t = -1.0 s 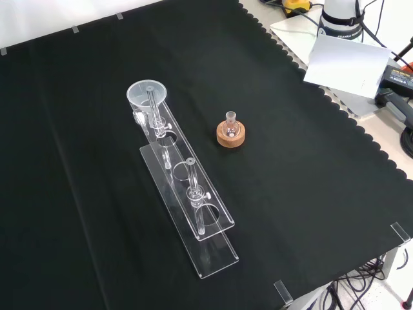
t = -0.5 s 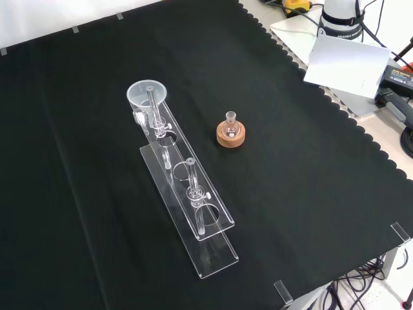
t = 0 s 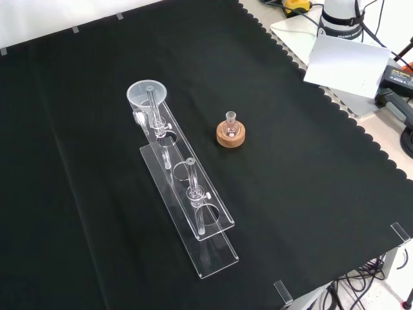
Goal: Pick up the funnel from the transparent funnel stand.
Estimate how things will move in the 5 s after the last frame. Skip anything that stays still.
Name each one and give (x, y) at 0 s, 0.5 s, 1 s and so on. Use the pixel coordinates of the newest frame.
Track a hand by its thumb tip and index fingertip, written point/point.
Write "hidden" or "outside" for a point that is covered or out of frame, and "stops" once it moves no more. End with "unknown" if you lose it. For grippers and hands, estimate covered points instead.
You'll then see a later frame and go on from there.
white five-fingered robot hand: outside outside outside (178, 30)/(125, 21) (181, 44)/(122, 36) (186, 64)/(118, 60) (188, 83)/(117, 84) (189, 92)/(119, 97) (187, 99)/(118, 106) (181, 99)/(116, 108) (175, 98)/(117, 108)

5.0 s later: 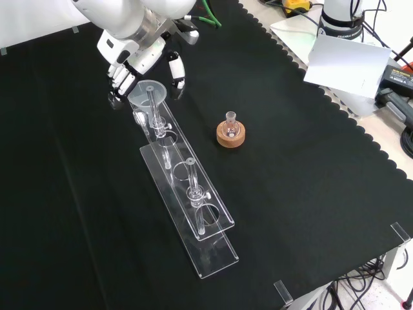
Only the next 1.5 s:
translucent plastic funnel: (148, 101) (148, 100) (149, 83) (149, 57)
white five-fingered robot hand: (175, 98)/(117, 108) (173, 99)/(120, 107) (174, 87)/(121, 83) (174, 64)/(121, 58)

